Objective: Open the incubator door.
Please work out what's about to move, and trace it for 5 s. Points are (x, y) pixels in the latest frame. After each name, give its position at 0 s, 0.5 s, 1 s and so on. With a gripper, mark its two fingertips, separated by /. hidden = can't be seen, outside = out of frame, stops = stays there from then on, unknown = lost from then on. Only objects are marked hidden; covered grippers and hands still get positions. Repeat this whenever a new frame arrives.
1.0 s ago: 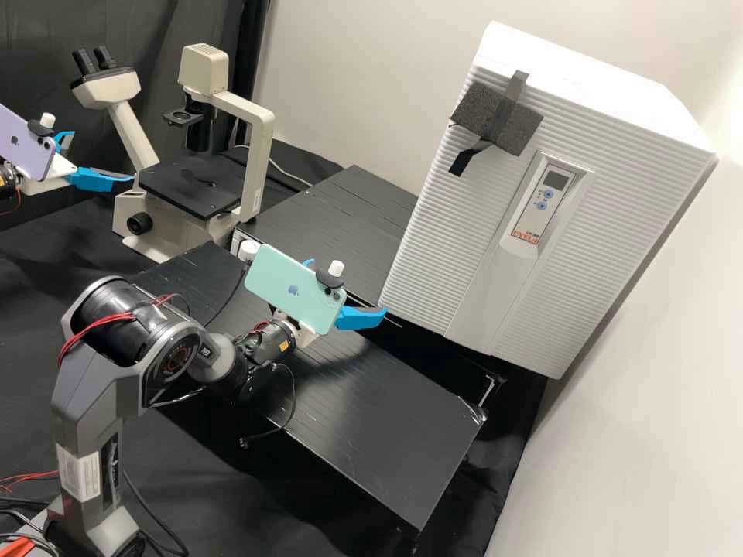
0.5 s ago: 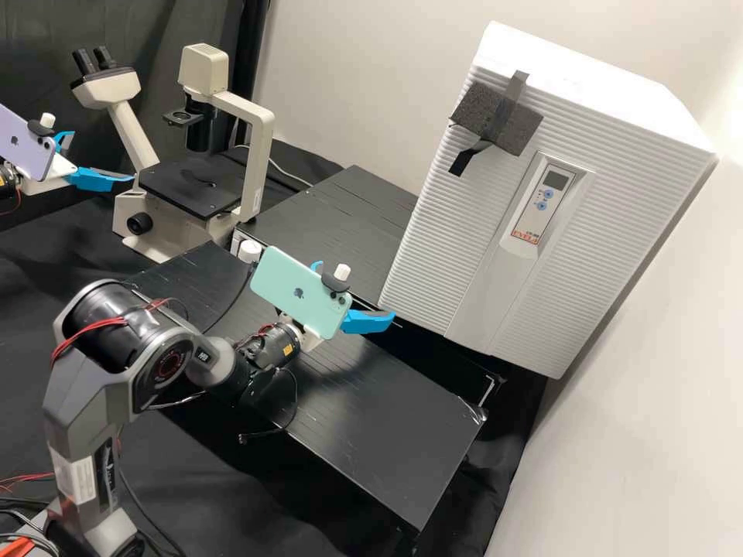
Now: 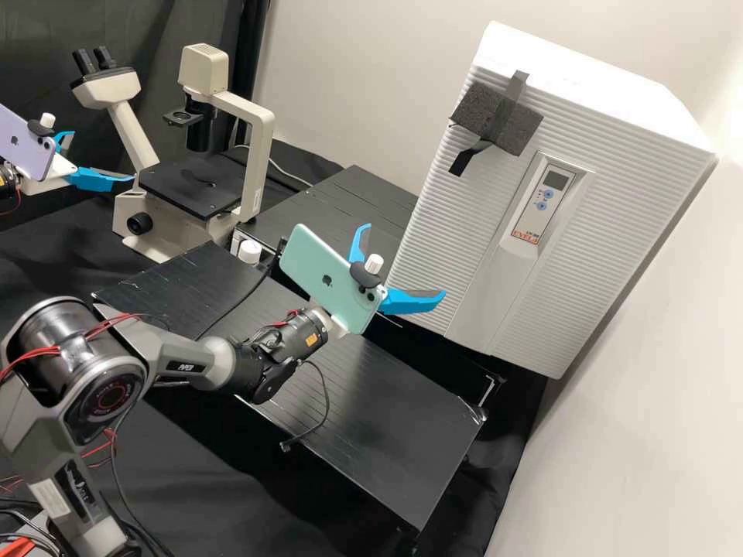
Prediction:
white ribbed incubator door: (534, 222) (534, 222) (534, 222) (534, 222) (534, 222) (534, 222) (534, 222) (534, 222) (534, 224) (535, 231) (545, 250)
robot's right gripper: (439, 295)/(367, 229) (469, 260)/(396, 194) (483, 243)/(409, 180) (474, 232)/(424, 191) (473, 236)/(424, 195) (473, 237)/(424, 196) (472, 239)/(422, 198) (472, 241)/(422, 200) (473, 247)/(421, 207) (465, 269)/(414, 223) (448, 313)/(384, 227)

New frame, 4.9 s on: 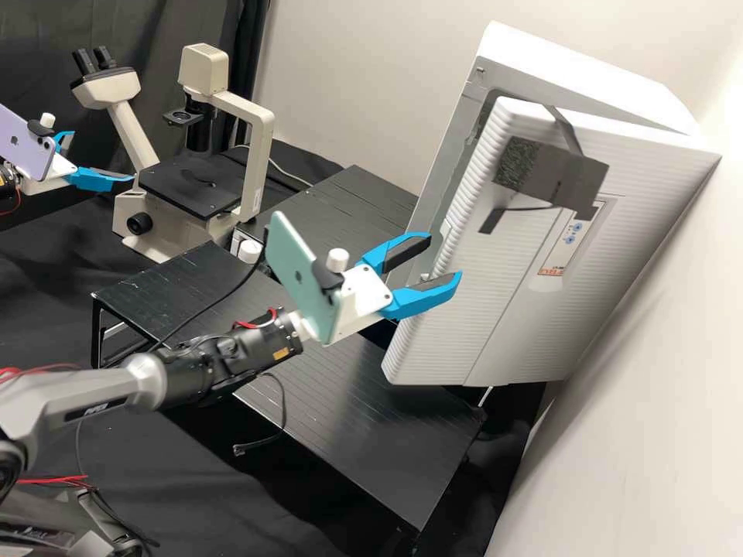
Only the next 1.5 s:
white ribbed incubator door: (541, 246) (561, 267) (555, 262) (555, 262)
robot's right gripper: (459, 310)/(393, 225) (412, 321)/(350, 228) (386, 273)/(303, 207) (374, 275)/(291, 218)

